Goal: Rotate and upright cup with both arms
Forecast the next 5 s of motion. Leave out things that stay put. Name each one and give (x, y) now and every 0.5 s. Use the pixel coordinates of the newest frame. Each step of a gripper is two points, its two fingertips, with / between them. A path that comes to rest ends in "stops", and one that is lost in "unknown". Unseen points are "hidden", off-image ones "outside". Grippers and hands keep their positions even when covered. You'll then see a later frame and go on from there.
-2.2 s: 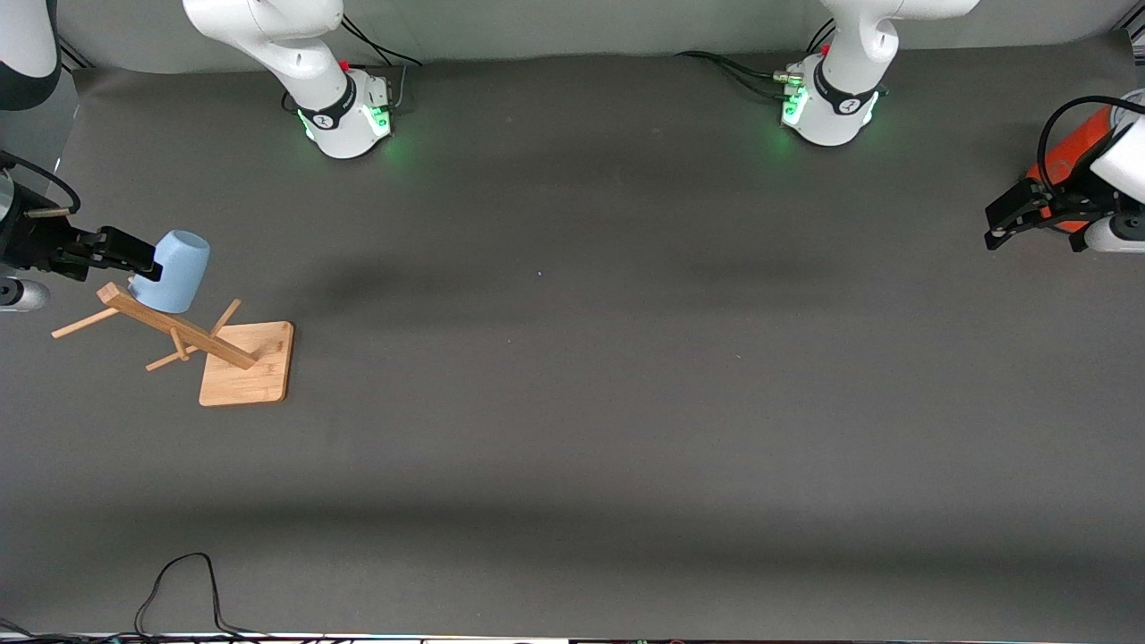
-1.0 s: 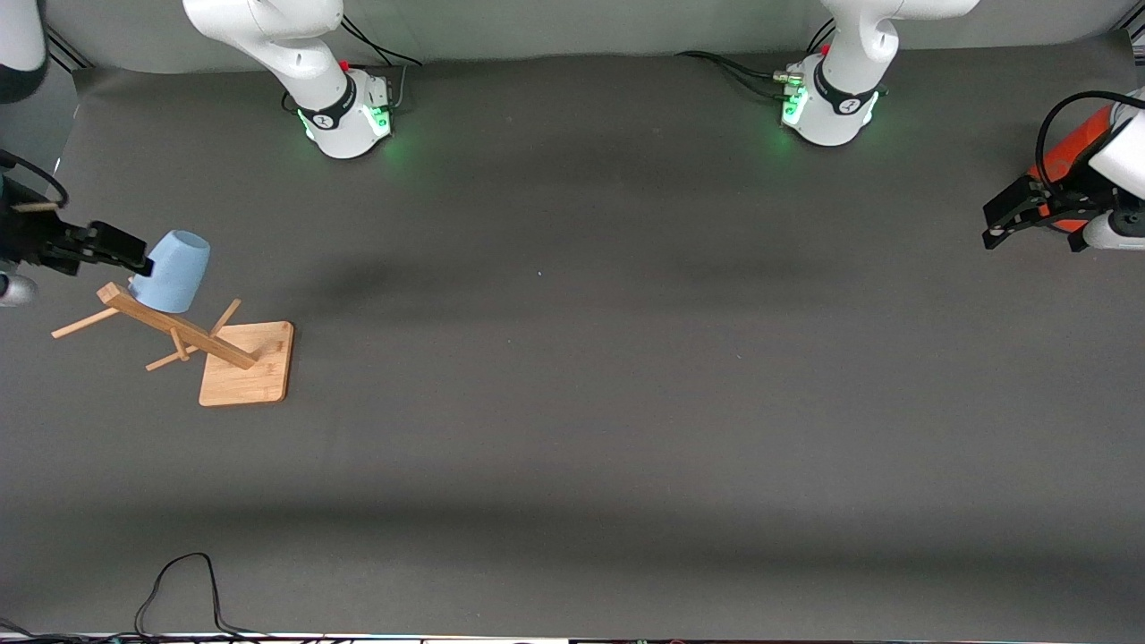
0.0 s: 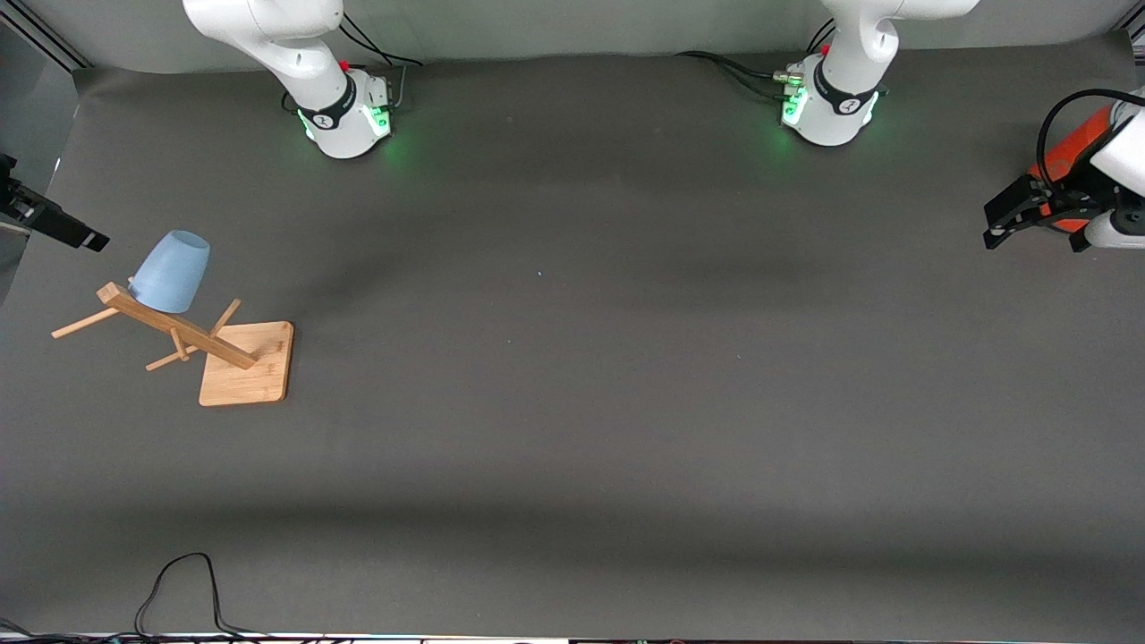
light blue cup: (172, 270) (172, 270) (174, 272) (174, 273) (172, 272) (179, 260) (220, 227) (313, 195) (431, 188) (518, 227) (605, 265)
robot's right gripper: (53, 213)/(102, 243) (86, 240)/(127, 275) (146, 265)/(181, 298) (158, 268)/(193, 300) (157, 270)/(185, 298) (159, 264)/(188, 291) (200, 225)/(229, 255) (293, 184)/(319, 220) (422, 175)/(439, 218) (549, 223)/(555, 266) (600, 253)/(601, 290)

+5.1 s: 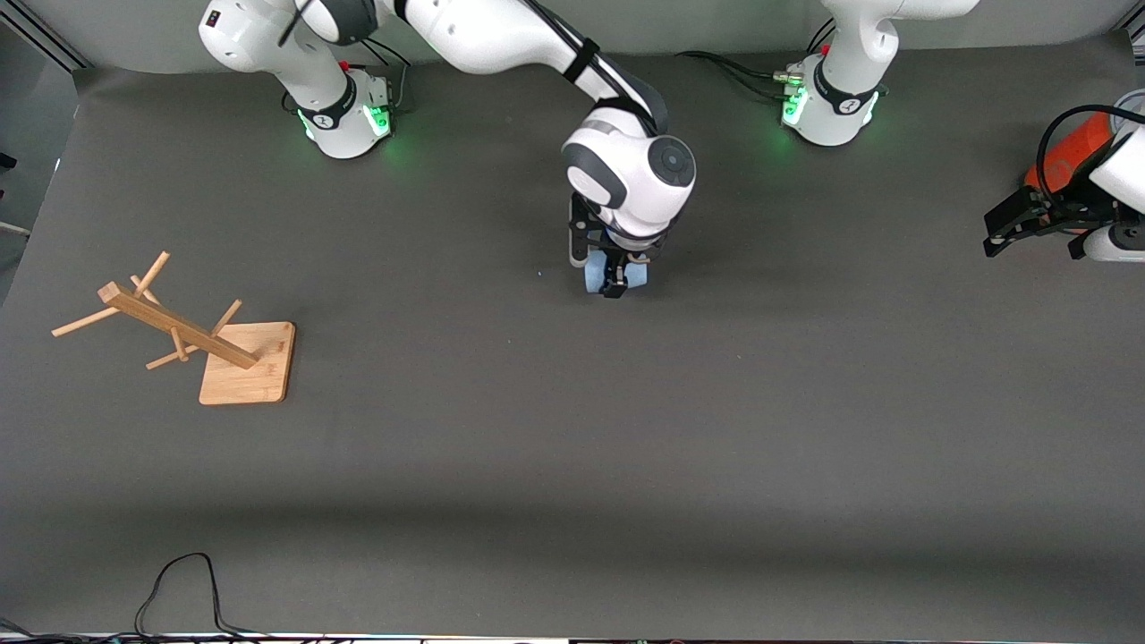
robot's left gripper: (991, 250)/(1070, 252) (990, 248)/(1069, 250) (988, 245)/(1065, 245) (973, 242)/(1049, 239) (859, 253)/(929, 247) (697, 251)/(761, 243) (606, 261)/(659, 250) (579, 270)/(623, 259) (598, 280)/(627, 272) (625, 282)/(631, 280) (617, 280)/(621, 278)
robot's right gripper: (603, 255)/(603, 291) (605, 264)/(605, 299) (607, 261)/(606, 302) (604, 246)/(607, 290) (547, 196)/(560, 249) (373, 184)/(406, 241) (173, 200)/(225, 240) (117, 240)/(176, 260) (99, 276)/(166, 278) (97, 280)/(164, 278) (91, 289)/(160, 284)

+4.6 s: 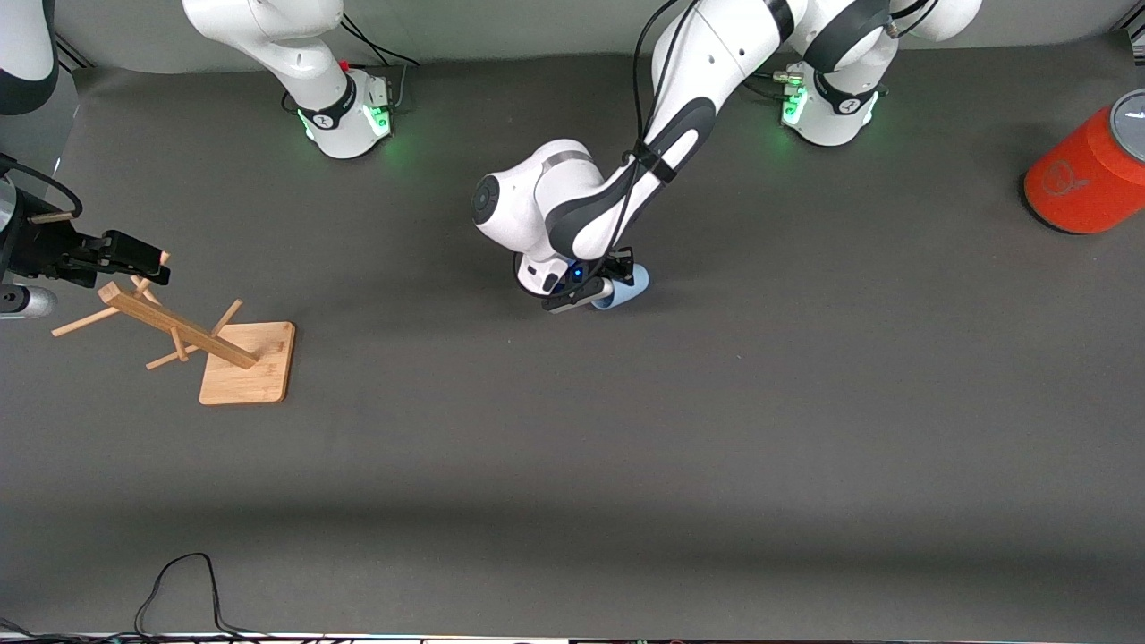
robot's left gripper: (624, 282)/(630, 280) (617, 280)/(621, 278) (619, 287)/(623, 285) (619, 267)/(622, 263) (617, 259)/(619, 256) (615, 264)/(618, 259) (602, 278)/(623, 248) (597, 282)/(630, 249) (645, 261)/(696, 239) (795, 277)/(858, 264) (947, 258)/(1018, 254)

